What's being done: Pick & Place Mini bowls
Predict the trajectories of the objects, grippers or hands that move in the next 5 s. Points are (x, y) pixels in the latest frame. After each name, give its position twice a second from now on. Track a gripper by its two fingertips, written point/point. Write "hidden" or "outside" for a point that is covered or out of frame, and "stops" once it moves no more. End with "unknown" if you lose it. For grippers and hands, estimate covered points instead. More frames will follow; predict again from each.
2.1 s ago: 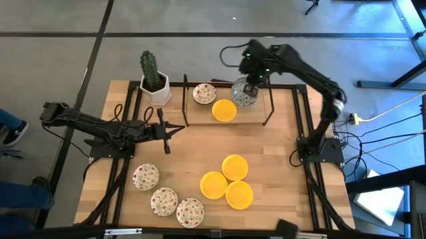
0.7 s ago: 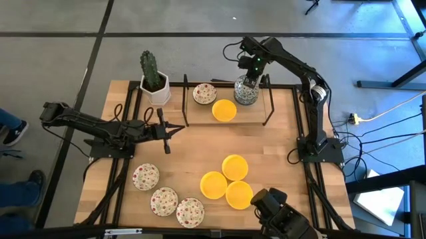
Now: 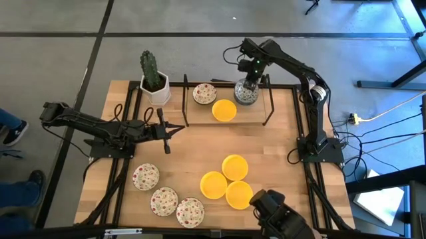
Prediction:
robot's left gripper: (185, 126)/(185, 126) (185, 126)/(185, 126) (185, 126)/(185, 127) (185, 126)/(185, 127) (185, 127)/(185, 127) (185, 127)/(185, 127) (182, 119)/(182, 119) (166, 122)/(166, 122) (153, 153)/(154, 156) (146, 152)/(148, 161) (149, 155)/(150, 164)
robot's right gripper: (250, 82)/(250, 81) (249, 84)/(250, 83) (250, 85)/(252, 80) (237, 81)/(239, 76) (217, 117)/(216, 116) (247, 155)/(247, 155) (258, 156)/(258, 156) stops

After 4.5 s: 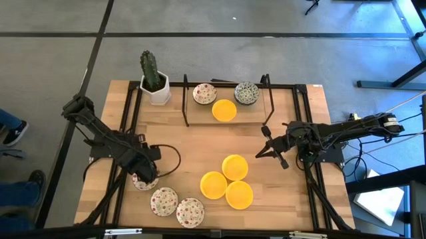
white floral bowl: (146, 177) (146, 177) (146, 177) (144, 173) (143, 171) (145, 176) (145, 177) (145, 176) (153, 163) (199, 105) (206, 91)
robot's left gripper: (146, 152)/(148, 161) (149, 155)/(150, 164) (145, 160)/(145, 169) (145, 157)/(146, 166) (144, 158)/(145, 167) (147, 162)/(148, 171) (144, 160)/(145, 169) (145, 163)/(145, 169) (149, 151)/(149, 151) (194, 91)/(194, 91) (206, 78)/(206, 78)

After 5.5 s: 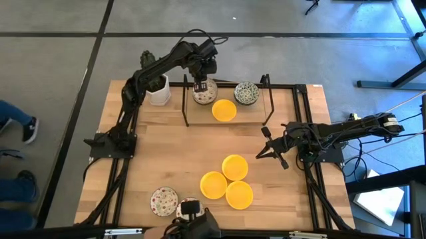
robot's left gripper: (204, 80)/(204, 80) (203, 82)/(203, 82) (203, 84)/(203, 84) (205, 82)/(205, 84) (204, 76)/(204, 82) (210, 91)/(210, 91) (220, 121)/(220, 121) (183, 127)/(183, 127) (176, 120)/(176, 120) (179, 125)/(179, 125) (179, 126)/(179, 126)
robot's right gripper: (256, 157)/(256, 157) (256, 157)/(256, 156) (256, 157)/(256, 157) (257, 158)/(256, 157) (257, 158)/(256, 157) (257, 158)/(257, 158) (257, 159)/(256, 158) (255, 156)/(255, 155) (249, 152)/(249, 152) (244, 163)/(244, 159) (239, 160)/(239, 152)

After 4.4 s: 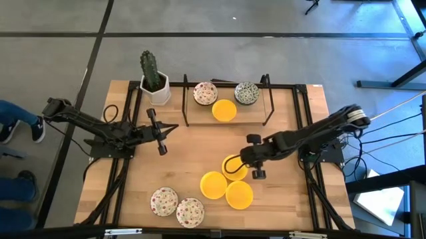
yellow bowl: (235, 167) (235, 167) (235, 167) (236, 165) (235, 158) (229, 137) (227, 110) (226, 110) (225, 111) stops
robot's right gripper: (245, 162)/(245, 160) (240, 161)/(240, 153) (236, 159)/(236, 152) (236, 158)/(236, 153) (236, 149)/(236, 149) (226, 120)/(226, 120) (230, 95)/(230, 95) (229, 96)/(229, 96) (228, 100)/(228, 99) (226, 97)/(227, 93) (228, 92)/(228, 92)

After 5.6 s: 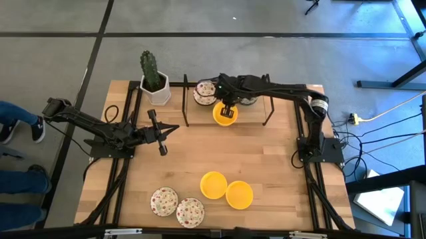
yellow bowl: (239, 195) (239, 195) (239, 195) (239, 195) (239, 195) (240, 195) (244, 192) (248, 190) (239, 168) (229, 118) (226, 111)
robot's right gripper: (225, 99)/(225, 99) (226, 96)/(226, 96) (236, 133)/(236, 133) (245, 185)/(245, 185) (245, 192)/(241, 185) (240, 188)/(236, 178) (241, 187)/(237, 179) (240, 180)/(240, 179) (237, 160)/(237, 160) (229, 102)/(229, 102) (226, 99)/(226, 98)

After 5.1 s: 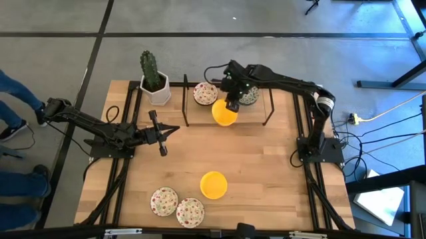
robot's left gripper: (180, 127)/(180, 127) (180, 127)/(180, 127) (180, 127)/(180, 127) (180, 127)/(180, 127) (180, 126)/(180, 126) (180, 126)/(180, 126) (180, 126)/(180, 126) (180, 130)/(180, 130) (169, 163)/(169, 163) (167, 179)/(167, 182) (166, 183)/(166, 194)
robot's right gripper: (226, 100)/(226, 99) (226, 99)/(226, 99) (227, 100)/(228, 97) (227, 94)/(228, 90) (228, 124)/(228, 124) (267, 136)/(267, 136) (284, 145)/(284, 145) (276, 151)/(276, 151) stops

